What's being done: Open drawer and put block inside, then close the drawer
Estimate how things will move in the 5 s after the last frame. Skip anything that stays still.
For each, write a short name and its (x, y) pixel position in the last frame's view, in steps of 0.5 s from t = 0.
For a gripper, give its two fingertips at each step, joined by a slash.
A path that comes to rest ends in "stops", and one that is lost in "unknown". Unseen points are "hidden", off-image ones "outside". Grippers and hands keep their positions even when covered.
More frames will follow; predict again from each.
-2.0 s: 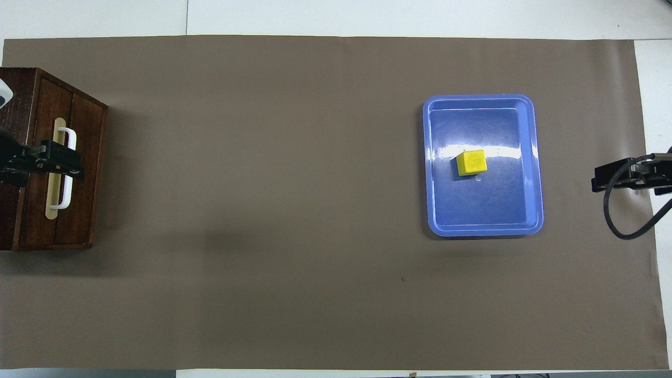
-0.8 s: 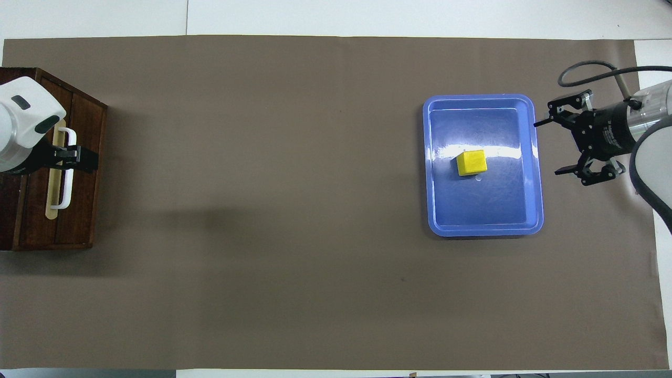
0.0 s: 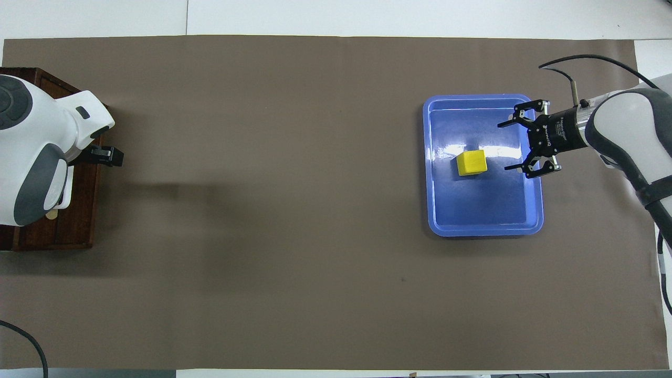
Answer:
yellow block: (471, 163) (471, 163) (471, 163) (473, 162) (467, 149) (421, 121) (376, 126) (360, 128) (358, 134) stops
wooden drawer with white handle: (44, 164) (44, 164) (49, 164) (61, 164) (75, 164) stops
robot's left gripper: (106, 156)/(57, 149) (110, 157)/(62, 150) (120, 153)/(73, 148) (155, 146)/(110, 147) (181, 147)/(138, 150) (186, 148)/(143, 152) (175, 138)/(128, 149) (183, 108)/(152, 147) (203, 103)/(196, 151) (249, 105)/(247, 153) (285, 117)/(283, 162)
robot's right gripper: (502, 168)/(494, 130) (486, 172)/(477, 136) (478, 176)/(469, 141) (473, 174)/(467, 154) (476, 159)/(470, 137) (412, 133)/(409, 108) (365, 141)/(363, 116) (359, 147)/(357, 123) (361, 148)/(359, 124) (355, 149)/(353, 125) (356, 148)/(354, 124)

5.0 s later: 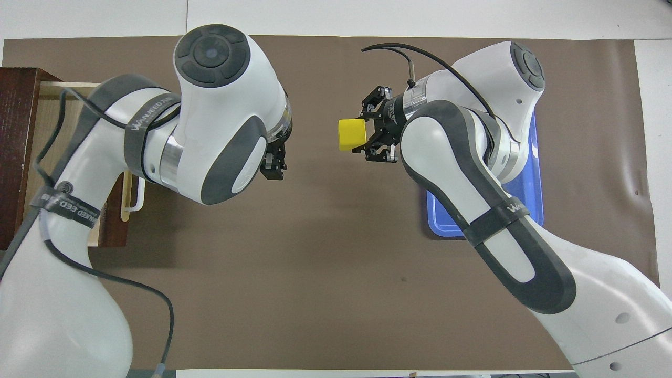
yellow block: (353, 134) (348, 138) (348, 138) (348, 138) (348, 138) (348, 138) (346, 136) (326, 121) (268, 109) (167, 109) (71, 118)
robot's left gripper: (283, 117)/(280, 162) (312, 109)/(314, 150) (326, 114)/(328, 156) (333, 117)/(335, 159) (335, 116)/(339, 159) (336, 124)/(338, 148) (336, 124)/(338, 148) (336, 112)/(338, 137) (226, 92)/(226, 120) (140, 100)/(134, 126) (60, 102)/(54, 129)
robot's right gripper: (356, 148)/(354, 124) (351, 151)/(348, 127) (351, 150)/(349, 125) (351, 149)/(349, 125) (351, 149)/(349, 125) (350, 150)/(348, 126) (351, 150)/(349, 125) (352, 140)/(351, 114) (398, 137)/(398, 96) stops

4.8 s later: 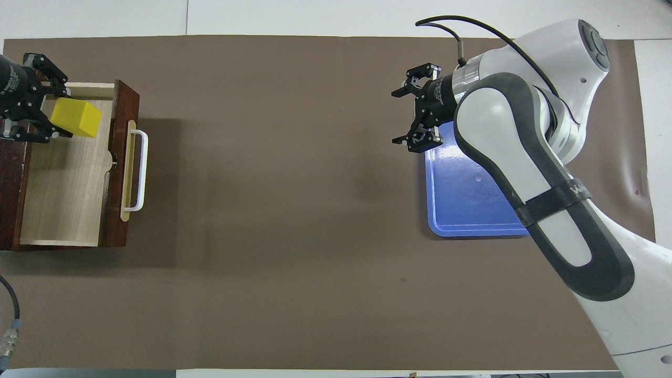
yellow block: (77, 118) (62, 121) (78, 153) (81, 159) (88, 159) (88, 159) (65, 159) hidden hidden hidden hidden
wooden drawer with white handle: (80, 164) (80, 164) (80, 164) (80, 164) (80, 164) (80, 164) (71, 164) (55, 164) (45, 164) stops
robot's left gripper: (77, 103)/(70, 130) (69, 115)/(65, 140) (75, 138)/(72, 163) (72, 138)/(67, 169) (93, 112)/(85, 157) (145, 127)/(134, 169) (127, 135)/(114, 176) (80, 128)/(70, 171) (52, 130)/(41, 173) (52, 132)/(34, 175) (51, 156)/(10, 193)
robot's right gripper: (395, 139)/(395, 96) (423, 141)/(415, 95) (526, 162)/(491, 124) (617, 188)/(557, 170) (627, 191)/(563, 184) (631, 169)/(569, 168) (642, 164)/(582, 161) stops

